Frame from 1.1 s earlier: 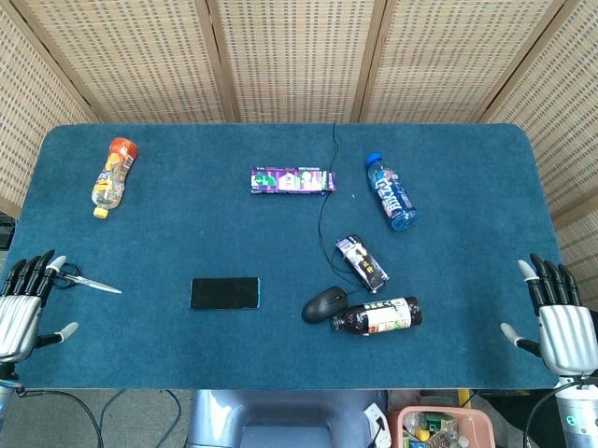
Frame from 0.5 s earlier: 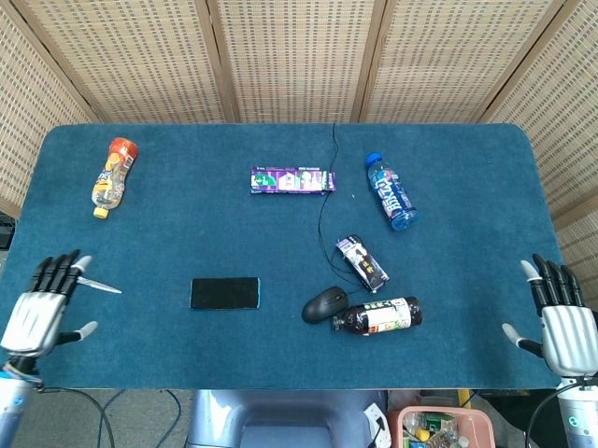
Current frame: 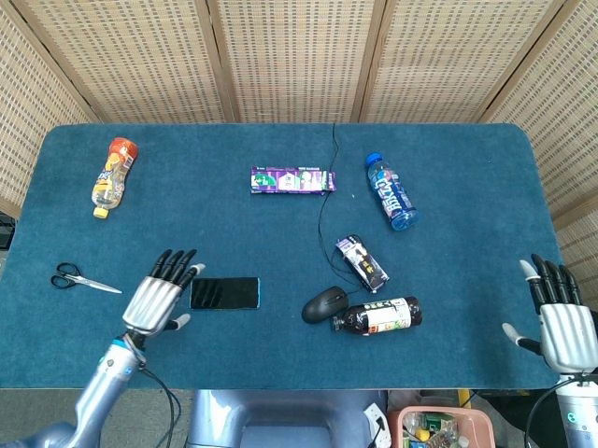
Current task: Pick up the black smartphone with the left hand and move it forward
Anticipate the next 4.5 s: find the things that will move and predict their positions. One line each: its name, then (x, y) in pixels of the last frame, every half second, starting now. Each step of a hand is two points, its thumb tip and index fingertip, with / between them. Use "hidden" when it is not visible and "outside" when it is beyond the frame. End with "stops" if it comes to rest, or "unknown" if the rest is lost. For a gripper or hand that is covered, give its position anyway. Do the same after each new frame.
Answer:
black smartphone with light blue back: (225, 293) (225, 293) (225, 293) (225, 293) (225, 290) (225, 277) (226, 267) (228, 249) (235, 243) (235, 243)
left robot hand: (189, 315)/(204, 265) (207, 313)/(219, 271) (224, 314)/(236, 276) (229, 313)/(240, 278) (229, 308)/(238, 277) (228, 292)/(235, 271) (229, 278)/(234, 264) (230, 243)/(233, 233) (225, 240)/(230, 199) (152, 263)/(147, 197)

